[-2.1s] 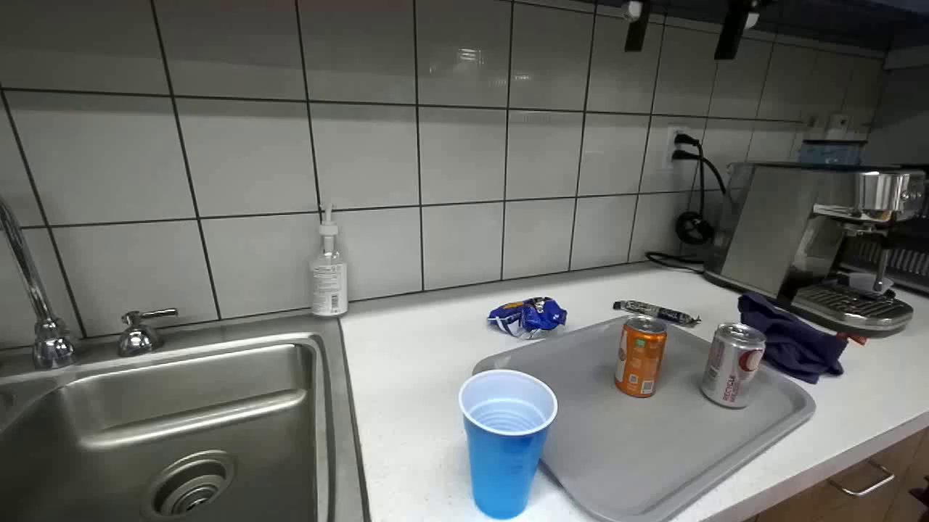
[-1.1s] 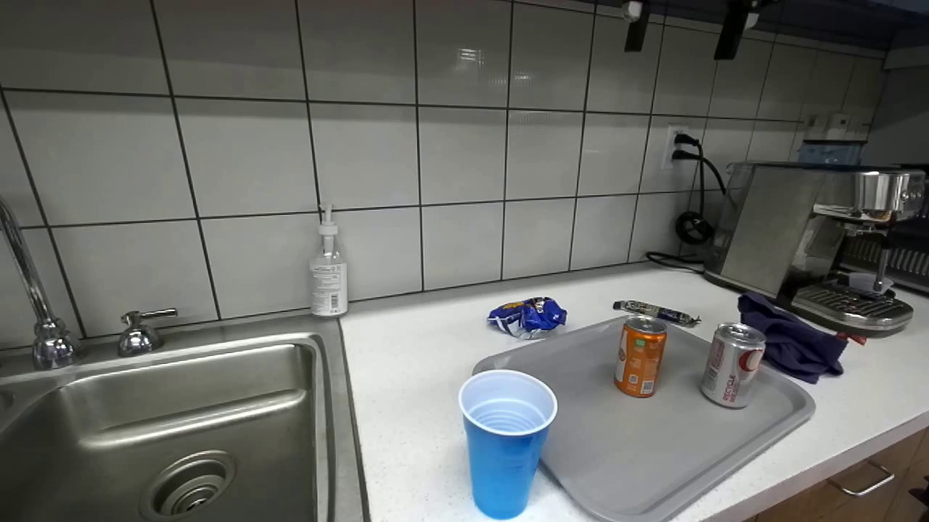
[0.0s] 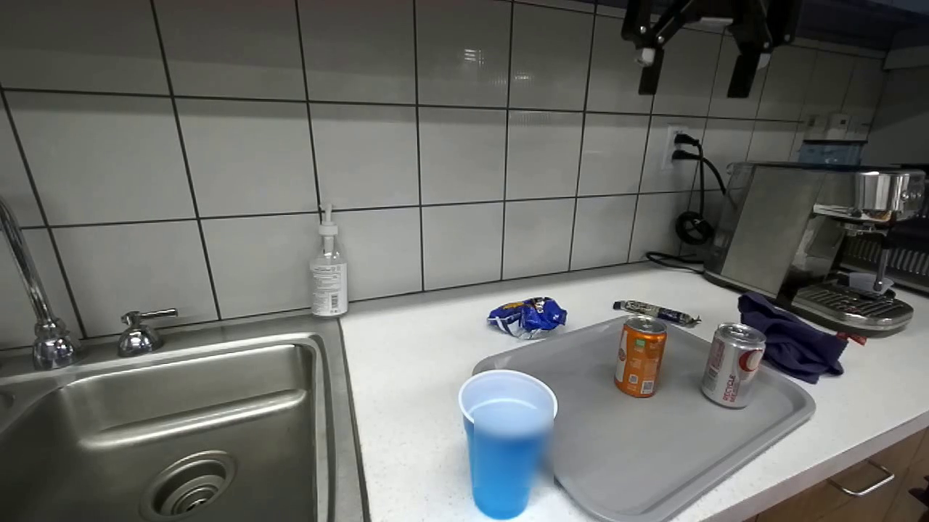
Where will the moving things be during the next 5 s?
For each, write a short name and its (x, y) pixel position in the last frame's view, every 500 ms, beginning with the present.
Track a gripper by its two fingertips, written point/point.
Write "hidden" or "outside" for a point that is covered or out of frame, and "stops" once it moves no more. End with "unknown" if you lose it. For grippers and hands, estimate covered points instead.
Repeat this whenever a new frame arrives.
gripper: (732, 98)/(652, 96) (739, 148)/(660, 149) (715, 184)/(635, 182) (705, 230)/(627, 228) (701, 265)/(624, 264) (683, 282)/(611, 280) (670, 301)/(601, 300) (675, 310)/(606, 309) (675, 311)/(606, 311) (677, 326)/(607, 327) (685, 340)/(615, 340)

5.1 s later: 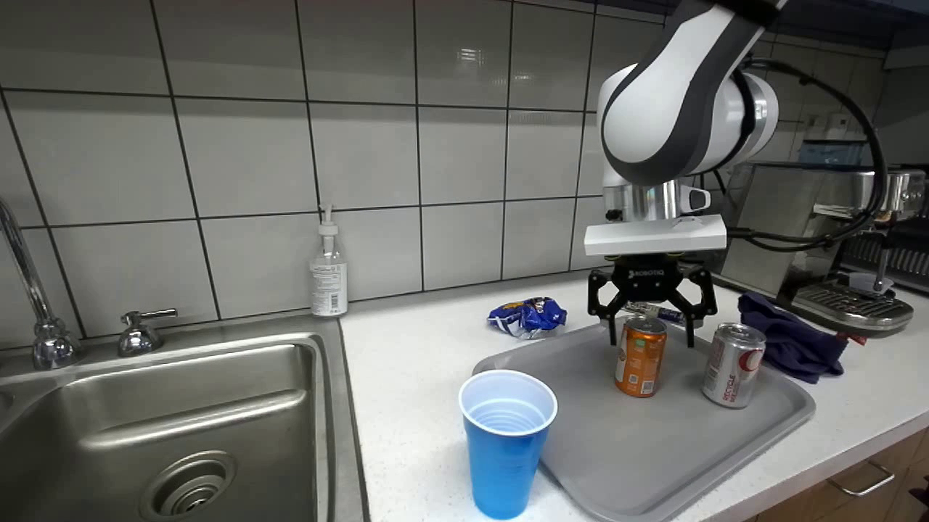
orange soda can: (640, 357) (640, 357) (640, 357) (639, 357) (632, 353) (617, 344) (596, 337) (559, 335) (523, 332) (486, 331) (450, 343)
gripper: (686, 344)/(617, 344) (681, 346)/(614, 346) (674, 340)/(612, 339) (663, 345)/(618, 344) (661, 343)/(617, 342) (648, 333)/(604, 332) (622, 325)/(578, 324) (590, 323)/(545, 321) (554, 324)/(507, 321) (512, 321)/(464, 316) (475, 332)/(429, 327)

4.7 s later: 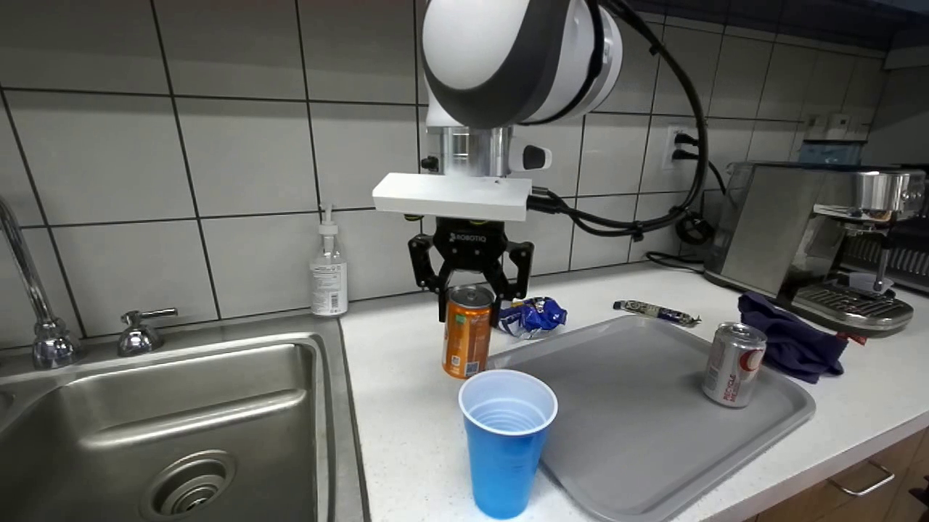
orange soda can: (467, 332) (435, 352) (431, 363) (429, 373) (427, 383) stops
gripper: (494, 324)/(447, 319) (459, 343)/(414, 339) (449, 359)/(405, 357) (450, 371)/(406, 370) (458, 367)/(402, 368) (464, 363)/(400, 365) (470, 347)/(409, 347) (485, 334)/(426, 333) (508, 328)/(450, 326) (557, 329)/(498, 325) (609, 332)/(546, 328)

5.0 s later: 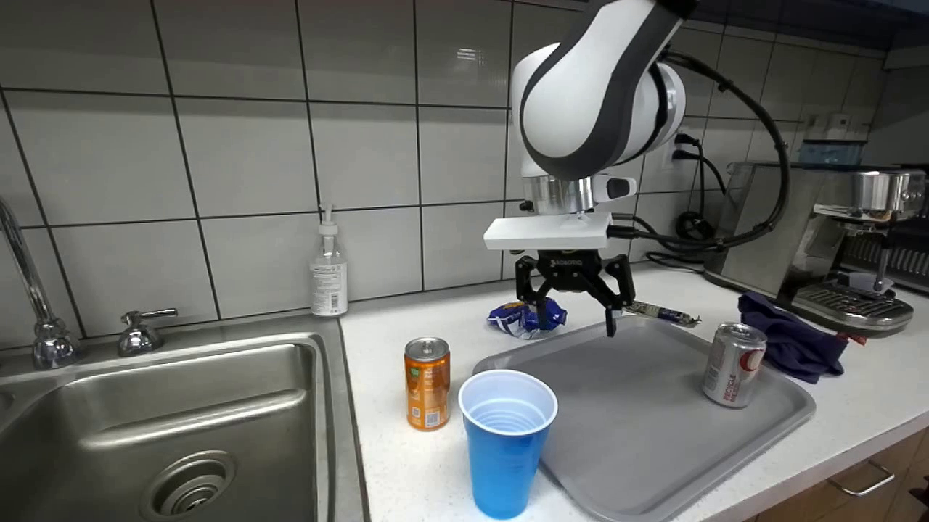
gripper: (609, 332)/(546, 328) (656, 324)/(588, 322) (705, 313)/(633, 310) (743, 312)/(669, 307) (759, 314)/(684, 308) (768, 324)/(691, 319) (777, 334)/(698, 328) (775, 348)/(698, 341) (774, 352)/(697, 345) (774, 354)/(700, 346) (760, 355)/(708, 349)

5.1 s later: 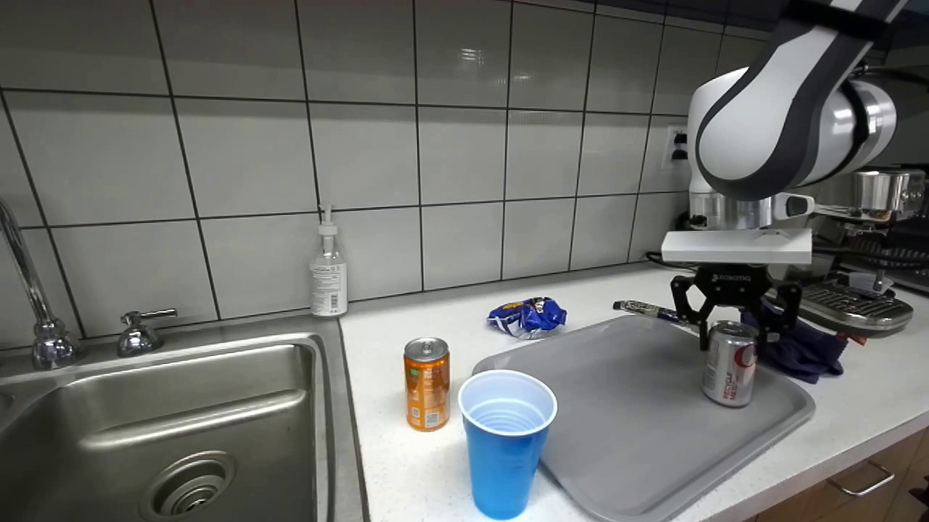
silver diet coke can: (730, 364) (726, 358) (713, 345) (692, 330) (668, 323) (657, 319) (654, 318) (657, 320) stops
gripper: (759, 355)/(707, 349) (757, 351)/(705, 346) (741, 336)/(693, 329) (717, 323)/(673, 316) (688, 309)/(649, 302) (669, 296)/(633, 289) (670, 300)/(633, 295) (686, 304)/(632, 298) (692, 304)/(636, 298) (685, 309)/(647, 304) (686, 308)/(648, 303)

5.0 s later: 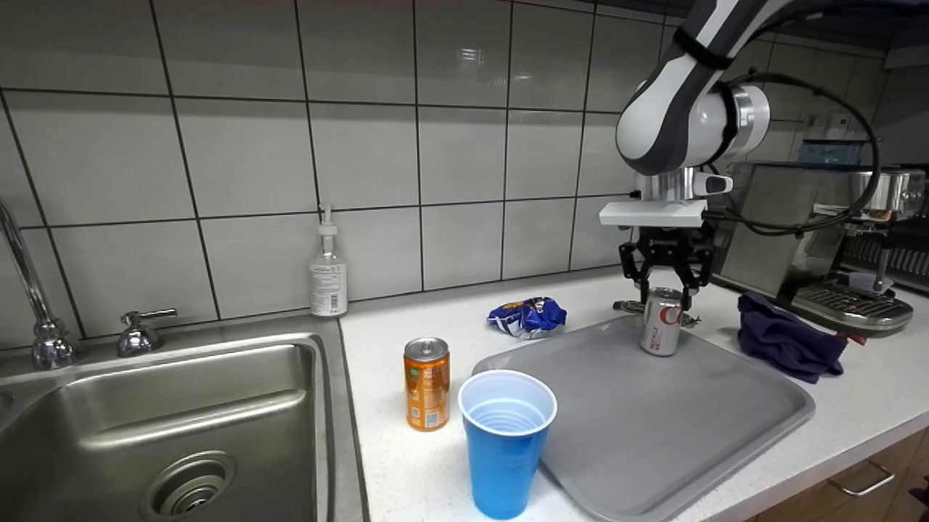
silver diet coke can: (660, 322) (652, 310) (643, 297) (625, 287) (614, 286) (605, 289) (601, 293) stops
gripper: (686, 308)/(648, 303) (682, 297)/(644, 292) (667, 286)/(631, 281) (648, 275)/(614, 269) (636, 272)/(603, 268) (626, 275)/(595, 271) (619, 280)/(590, 276) (616, 282)/(586, 279) (622, 275)/(579, 270) (618, 274)/(575, 269) (616, 269)/(572, 264)

